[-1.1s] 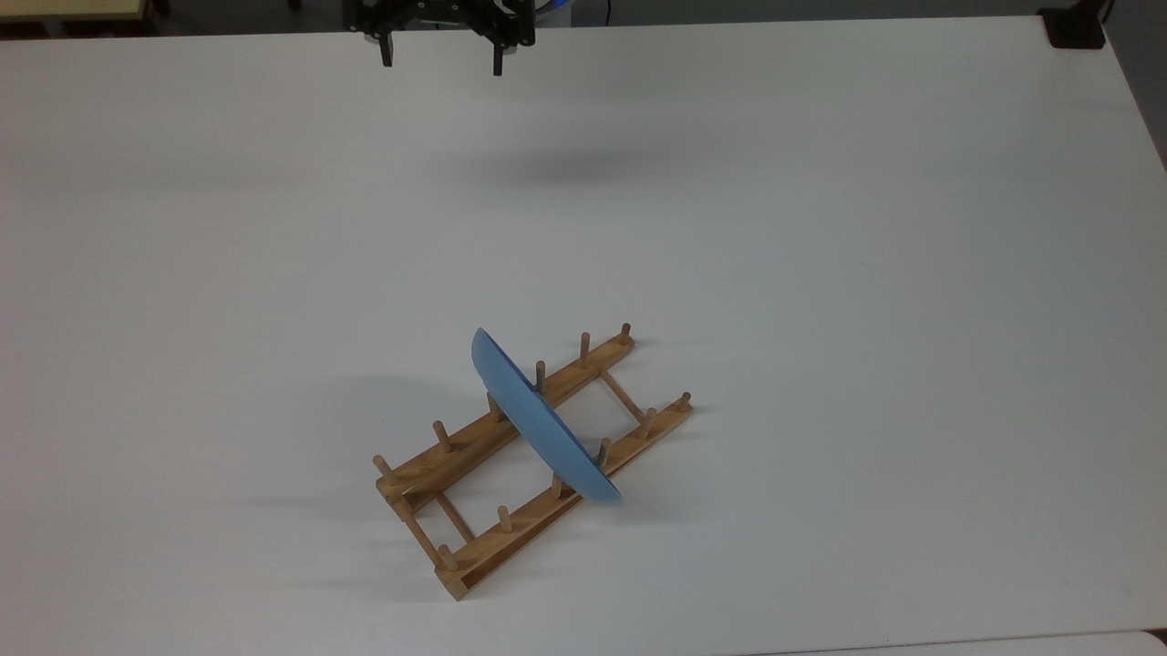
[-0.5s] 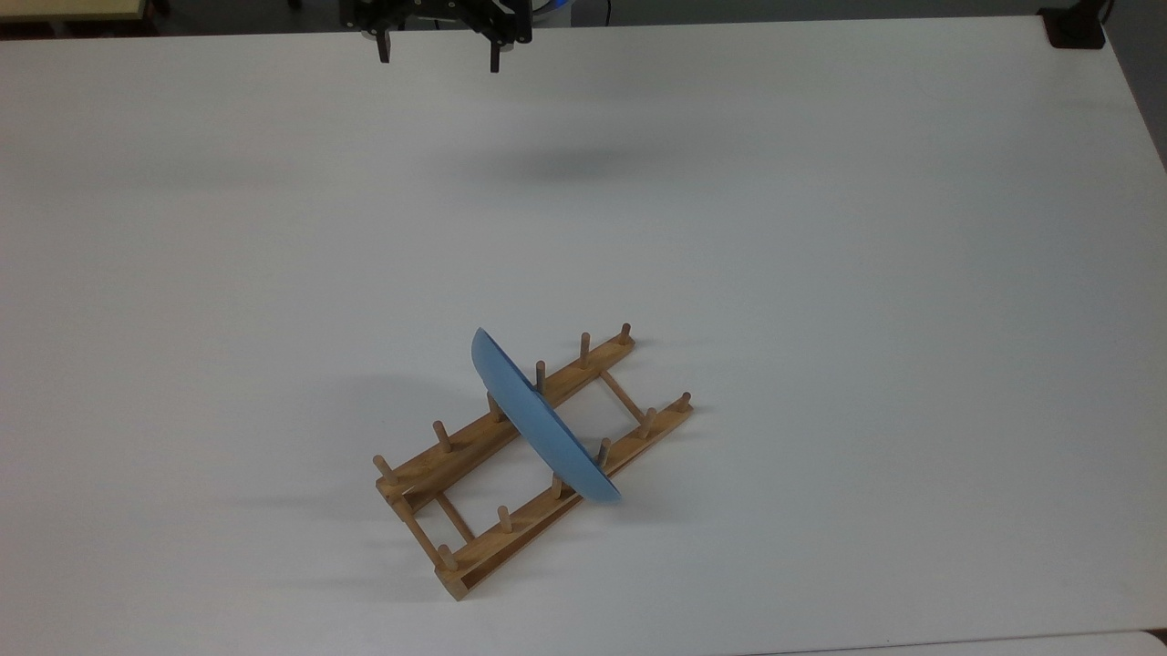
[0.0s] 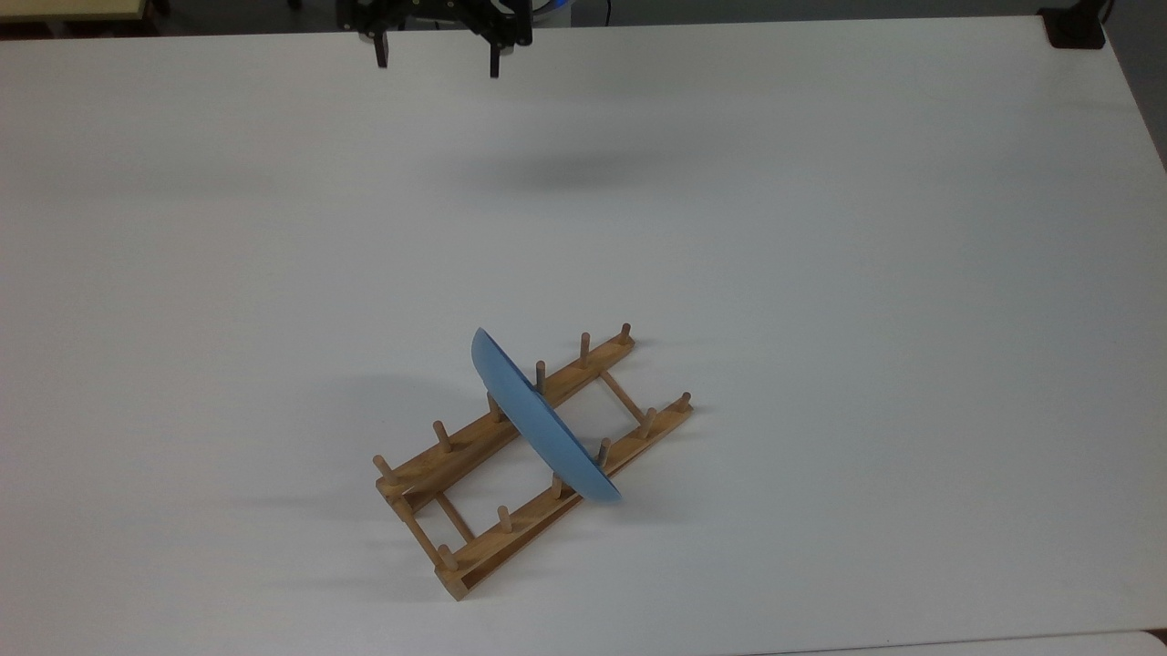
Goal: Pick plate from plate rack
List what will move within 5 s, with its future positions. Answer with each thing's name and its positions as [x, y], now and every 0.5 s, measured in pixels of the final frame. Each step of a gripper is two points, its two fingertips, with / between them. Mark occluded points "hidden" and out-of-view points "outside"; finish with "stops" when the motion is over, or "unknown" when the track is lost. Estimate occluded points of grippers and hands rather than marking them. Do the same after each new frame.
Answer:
blue plate: [543, 417] [543, 417] [543, 417] [543, 417] [543, 417] [550, 420] [562, 424] [557, 411] [534, 349] [555, 263] [566, 174]
wooden plate rack: [529, 457] [529, 457] [529, 457] [529, 457] [529, 457] [537, 460] [551, 466] stops
gripper: [390, 55]/[491, 63] [408, 162]/[514, 167] [458, 285]/[537, 299] [464, 335]/[520, 346] [468, 349]/[518, 358] [470, 352]/[506, 359] [478, 356]/[486, 358] [463, 343]/[471, 345] [428, 277]/[436, 280] [455, 224]/[462, 224] [489, 175]/[494, 172]

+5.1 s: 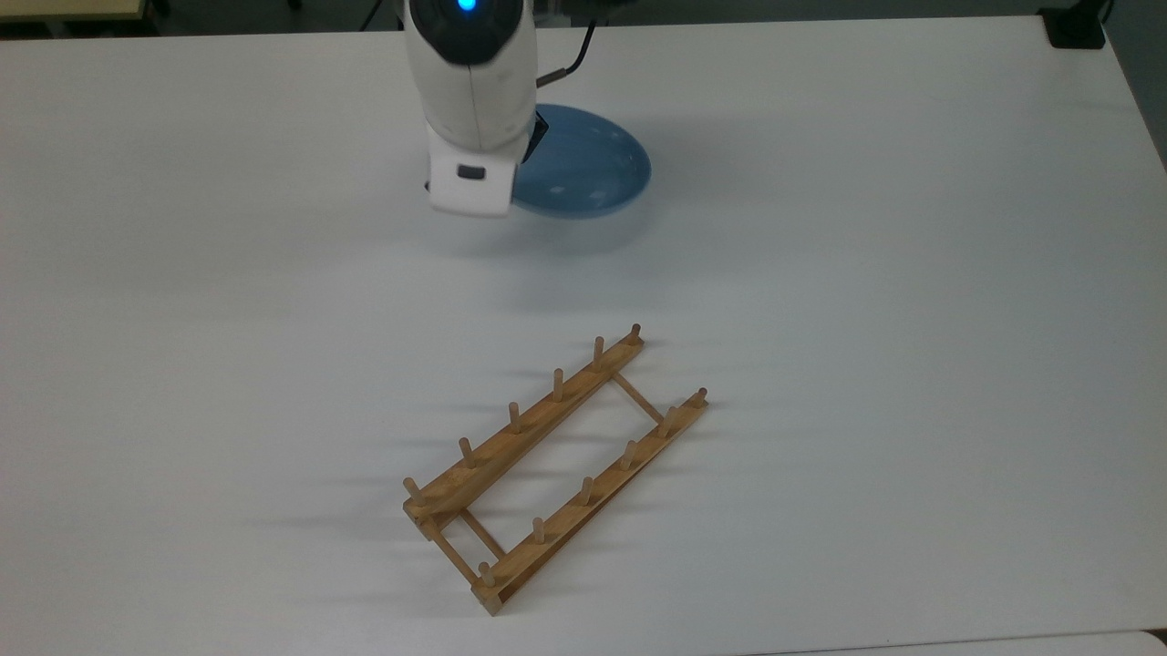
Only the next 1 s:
gripper: [493, 174]/[497, 170] [509, 183]/[512, 178] [504, 205]/[528, 182]

